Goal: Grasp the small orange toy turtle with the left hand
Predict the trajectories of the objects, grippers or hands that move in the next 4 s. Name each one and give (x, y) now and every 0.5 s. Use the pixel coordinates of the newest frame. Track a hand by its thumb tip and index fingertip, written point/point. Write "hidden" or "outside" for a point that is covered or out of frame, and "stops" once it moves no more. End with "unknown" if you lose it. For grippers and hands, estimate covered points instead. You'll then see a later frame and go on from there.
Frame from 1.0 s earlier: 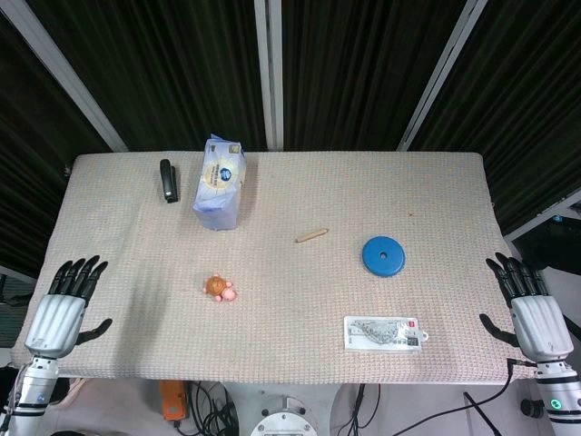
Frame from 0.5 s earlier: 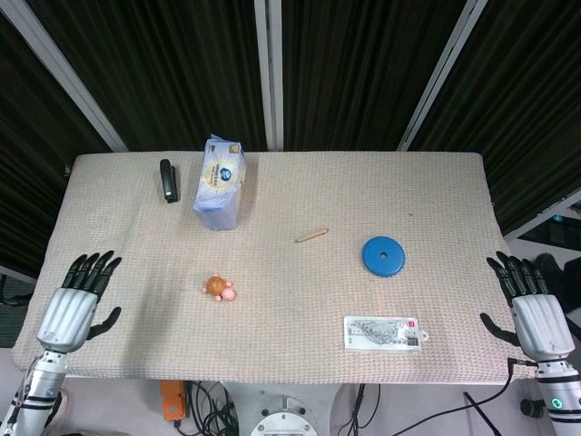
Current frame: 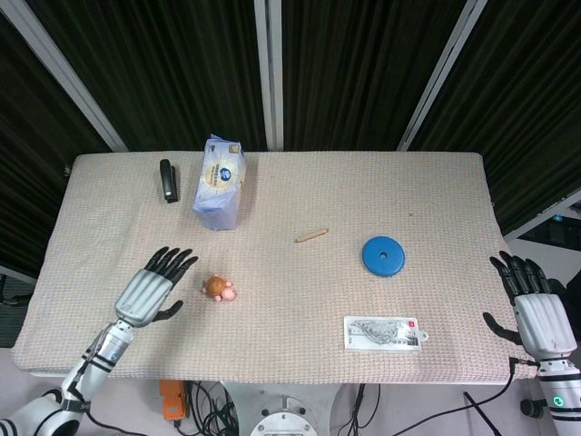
left robot hand: (181, 302)/(196, 258) (202, 303)/(219, 271) (208, 303)/(221, 278) (209, 300)/(215, 284) (206, 299)/(214, 278) (204, 302)/(214, 277) (194, 300)/(198, 278) (167, 299)/(170, 261) (140, 297)/(141, 244)

